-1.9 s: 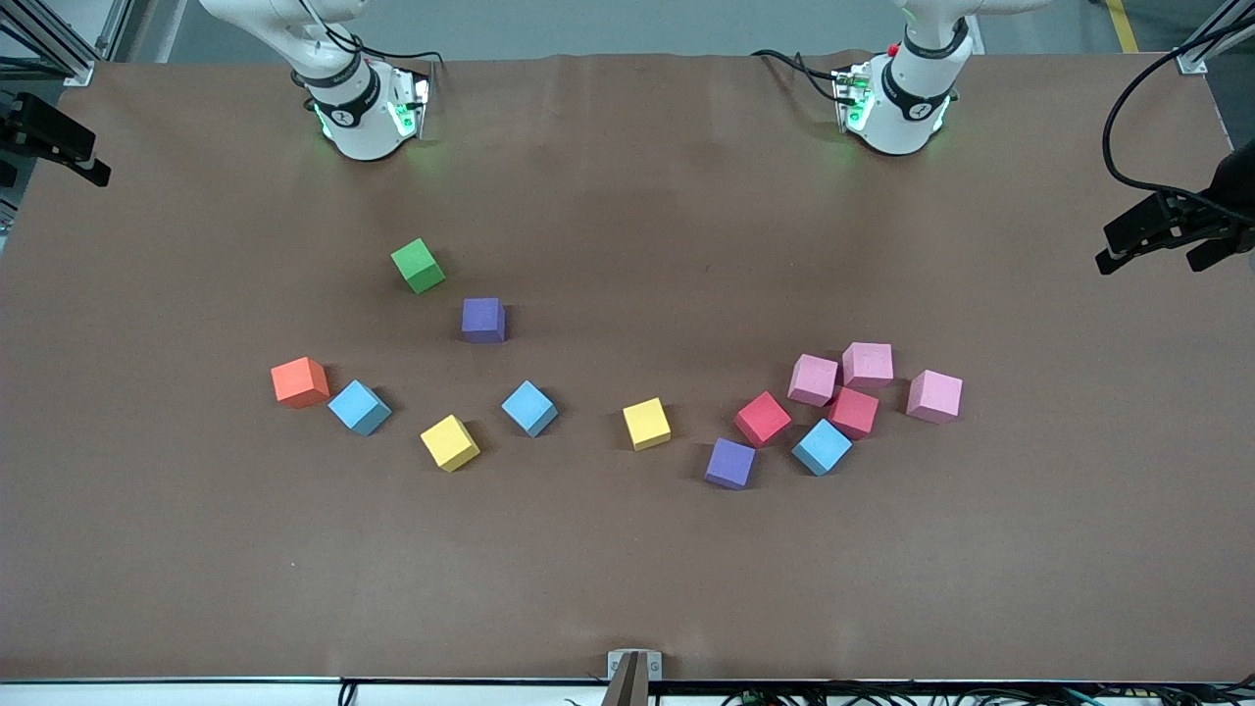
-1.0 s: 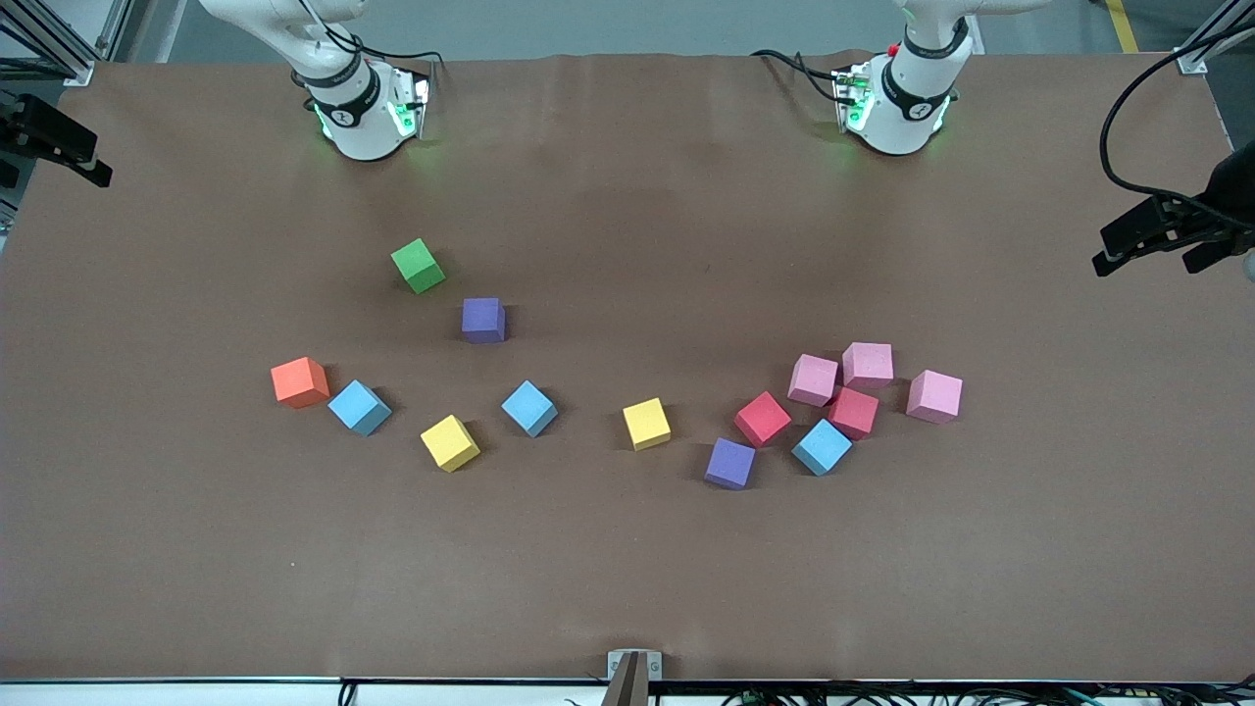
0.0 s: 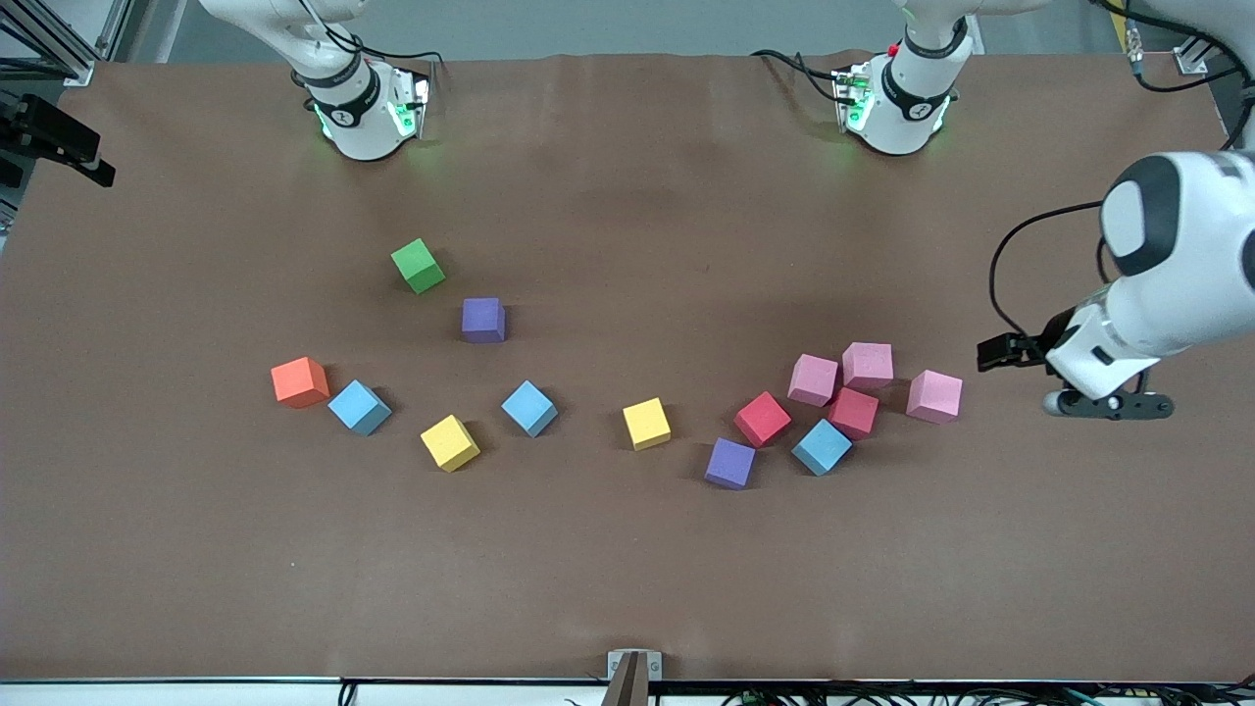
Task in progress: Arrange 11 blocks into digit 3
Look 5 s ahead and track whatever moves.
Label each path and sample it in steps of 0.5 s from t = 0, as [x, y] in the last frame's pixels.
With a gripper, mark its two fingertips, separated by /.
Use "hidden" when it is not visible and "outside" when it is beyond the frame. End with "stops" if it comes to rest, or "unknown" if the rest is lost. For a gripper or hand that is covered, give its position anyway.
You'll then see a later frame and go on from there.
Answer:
pink block: [935, 396] [935, 396] [935, 396] [935, 396] [934, 380] [887, 344] [826, 308] hidden [625, 257] stops
robot's left gripper: [983, 367]/[1046, 369] [932, 399]/[989, 403] [919, 404]/[974, 411] [911, 397]/[961, 404] [918, 394]/[950, 398] [898, 339]/[931, 342] [735, 277]/[766, 277] [627, 242]/[655, 242] [610, 254]/[636, 254] stops
robot's right gripper: [24, 180]/[110, 179] [24, 181]/[110, 180] [22, 182]/[109, 181] [24, 193]/[110, 192] [22, 233]/[105, 236] [31, 268]/[108, 273] [79, 308]/[151, 313] [147, 366]/[215, 366] [172, 383]/[238, 384] [328, 375]/[383, 403] [452, 383]/[495, 419]

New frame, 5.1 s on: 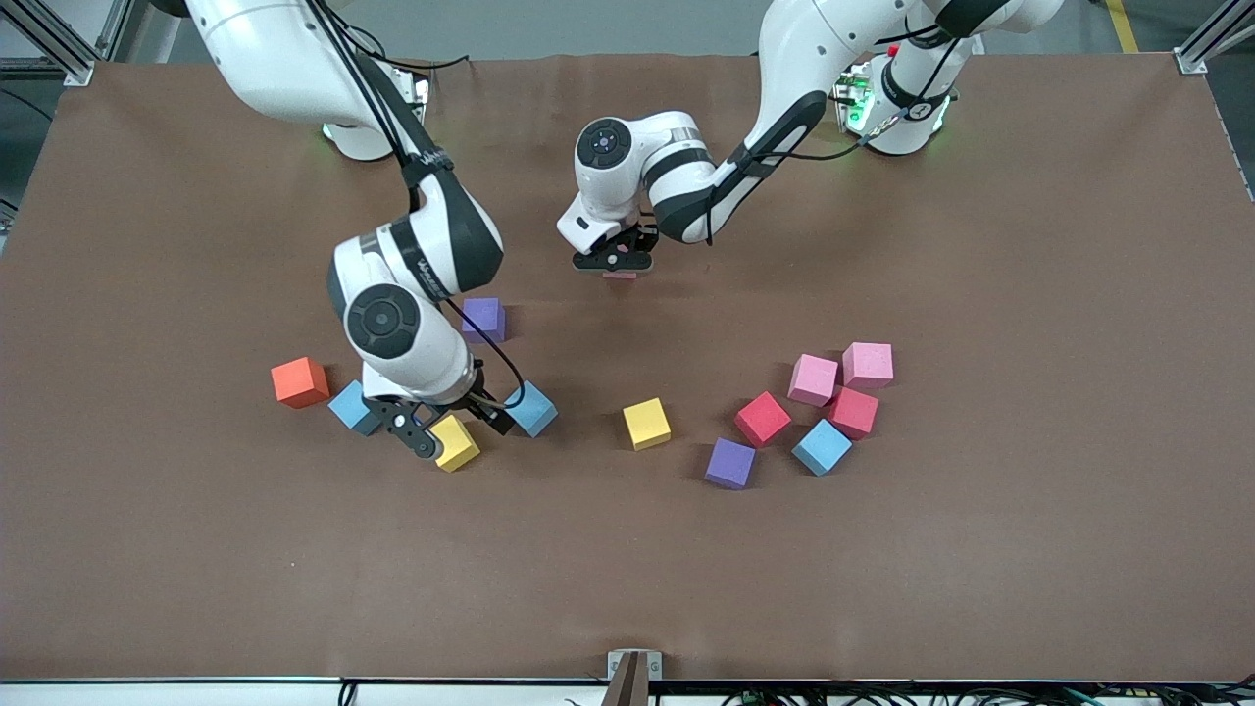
blue block: [529, 408] [529, 408] [529, 408] [527, 408] [511, 400] [485, 350] [496, 295] [525, 281] [549, 270] [565, 264] [576, 263]
pink block: [812, 380] [812, 380] [812, 380] [812, 380] [812, 380] [812, 380] [812, 380] [812, 380] [811, 380] [791, 373] [747, 335]
purple block: [482, 320] [482, 320] hidden hidden hidden [482, 320] [485, 318] [498, 307] stops
robot's left gripper: [606, 255]/[632, 255] [609, 257]/[635, 256] [607, 258]/[638, 257] [609, 271]/[660, 268] [679, 315]/[735, 313] [775, 364]/[831, 366] [788, 372]/[841, 381] [786, 374]/[836, 385] [794, 380]/[823, 385] [779, 378]/[807, 376] [743, 340]/[764, 324]
robot's right gripper: [459, 385]/[500, 421] [493, 389]/[531, 423] [507, 385]/[545, 418] [509, 391]/[542, 421] [505, 396]/[525, 420] [472, 332]/[487, 361] [489, 279]/[498, 308] [530, 260]/[535, 288] [544, 256]/[547, 284] [564, 249]/[565, 277] [576, 248]/[576, 275]

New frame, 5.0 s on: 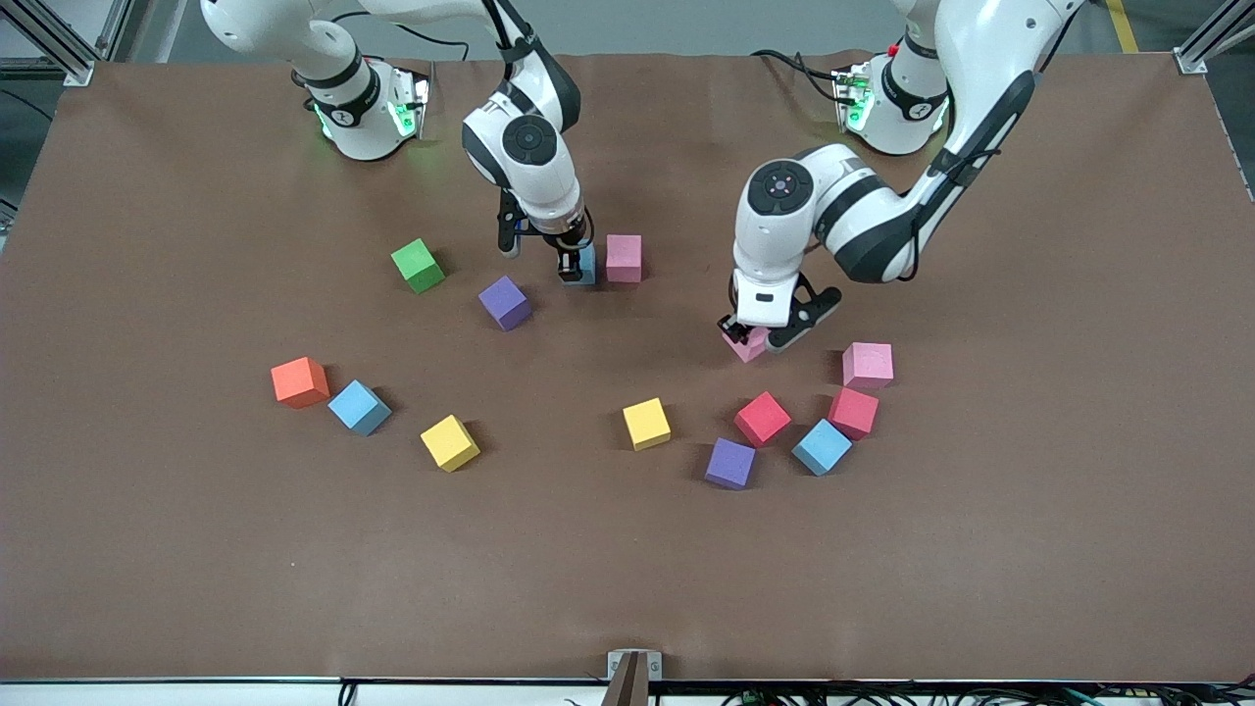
pink block: [747, 335] [724, 314] [701, 283] [681, 264] [672, 257] [666, 265] stops
robot's left gripper: [743, 340]/[764, 324] [722, 320]/[731, 297] [703, 292]/[703, 268] [683, 270]/[684, 246] [674, 265]/[676, 242] [669, 278]/[670, 255] [664, 276]/[665, 252] [661, 275]/[661, 252] [661, 286]/[662, 241] [665, 273]/[671, 226] [703, 316]/[723, 268]
robot's right gripper: [576, 248]/[576, 275] [581, 248]/[580, 276] [584, 247]/[583, 275] [585, 248]/[584, 274] [585, 248]/[584, 274] [590, 247]/[589, 273] [590, 247]/[590, 272] [590, 243]/[589, 276] [589, 236]/[587, 280] [585, 235]/[585, 280] [550, 231]/[555, 280]

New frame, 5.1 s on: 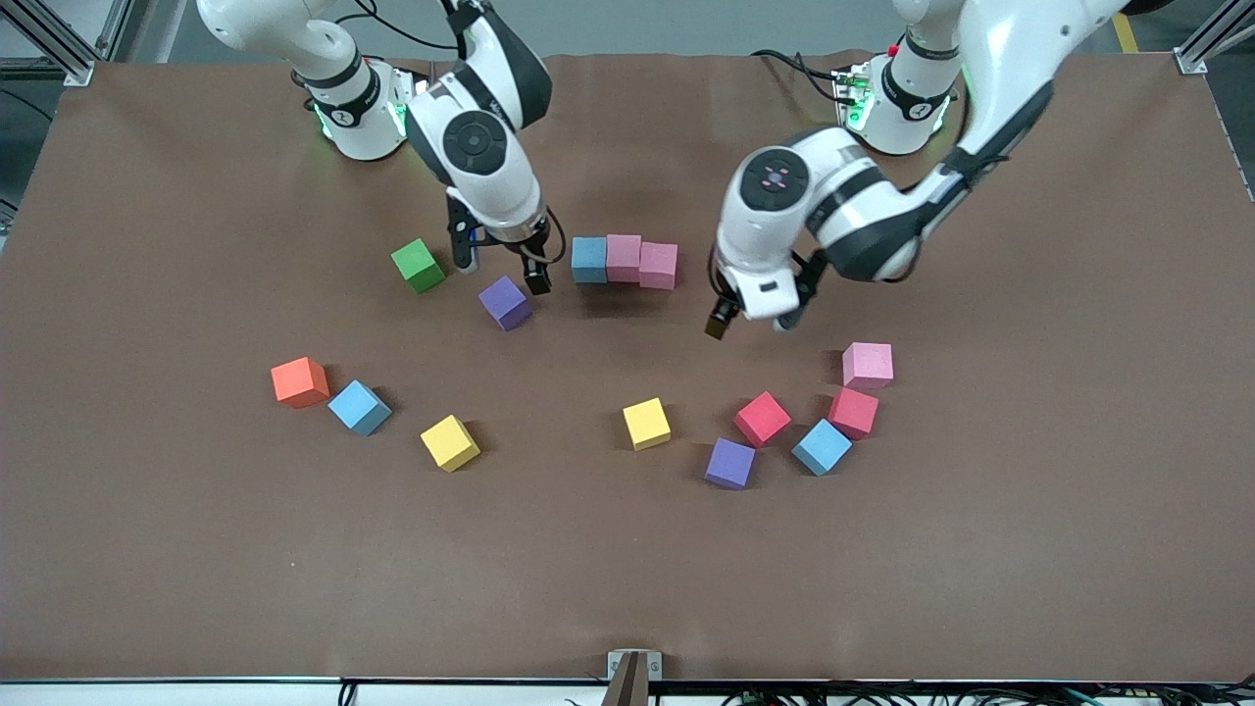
blue block: [359, 408] [359, 408] [359, 408] [359, 408] [359, 408] [359, 408] [371, 400] [426, 373] [507, 345] [564, 322] [576, 320]
robot's left gripper: [723, 332]/[749, 286] [808, 367]/[844, 327] [842, 366]/[891, 342] [848, 350]/[904, 351] [843, 346]/[897, 352] [847, 355]/[900, 361] [845, 358]/[896, 363] [847, 365]/[898, 369] [844, 367]/[889, 372] [850, 370]/[882, 373] [859, 374]/[890, 376]
robot's right gripper: [534, 235]/[542, 285] [424, 294]/[446, 340] [305, 347]/[340, 382] [321, 377]/[357, 407] [324, 395]/[359, 424] [335, 396]/[371, 425] [349, 399]/[373, 417] [408, 370]/[438, 382] [490, 344]/[525, 343] [544, 327]/[578, 322] [559, 323]/[591, 320]

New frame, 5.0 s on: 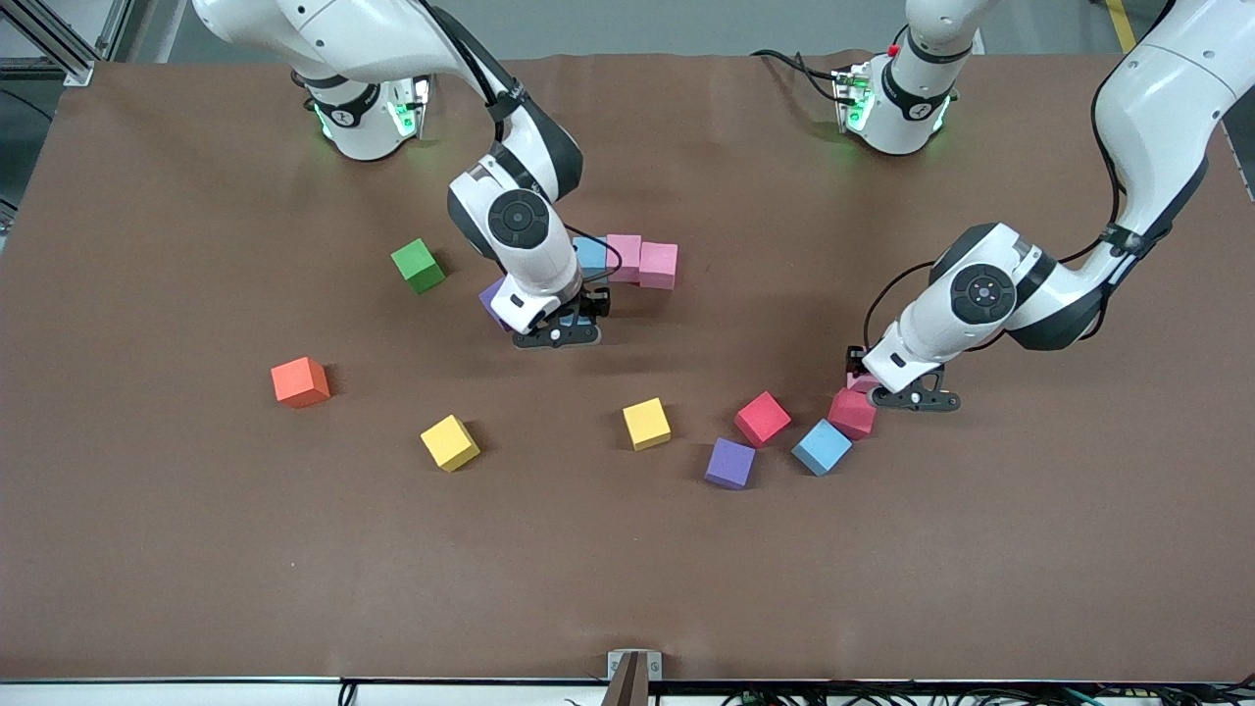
blue block: [577, 320] [584, 304] [585, 300] stops
robot's right gripper: [559, 323]/[591, 320] [567, 307]/[599, 306] [567, 306]/[599, 306] [569, 306]/[600, 306] [568, 304]/[599, 303] stops

